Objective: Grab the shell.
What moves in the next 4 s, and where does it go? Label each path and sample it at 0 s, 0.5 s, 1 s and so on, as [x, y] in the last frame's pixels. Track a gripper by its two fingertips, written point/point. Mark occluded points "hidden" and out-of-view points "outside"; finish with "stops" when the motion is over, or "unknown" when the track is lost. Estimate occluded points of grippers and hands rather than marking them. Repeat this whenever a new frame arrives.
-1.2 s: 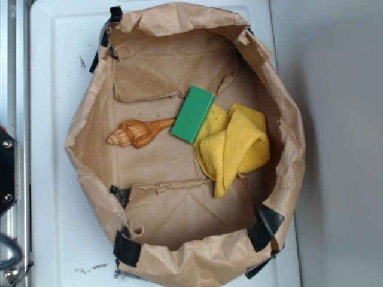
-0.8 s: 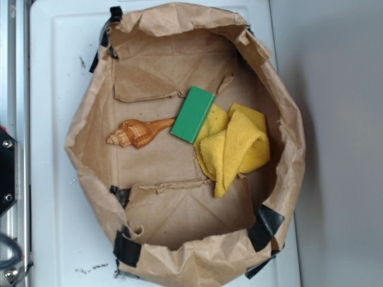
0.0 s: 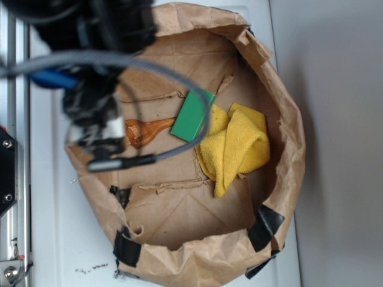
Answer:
black robot gripper: [101, 136]/[98, 103] [133, 122]/[128, 89] [162, 137]/[159, 104] [154, 157]/[152, 123] [124, 158]/[124, 125] [117, 155]/[117, 122] [128, 157]/[126, 125] [139, 153]/[137, 123] [149, 149]/[147, 121]

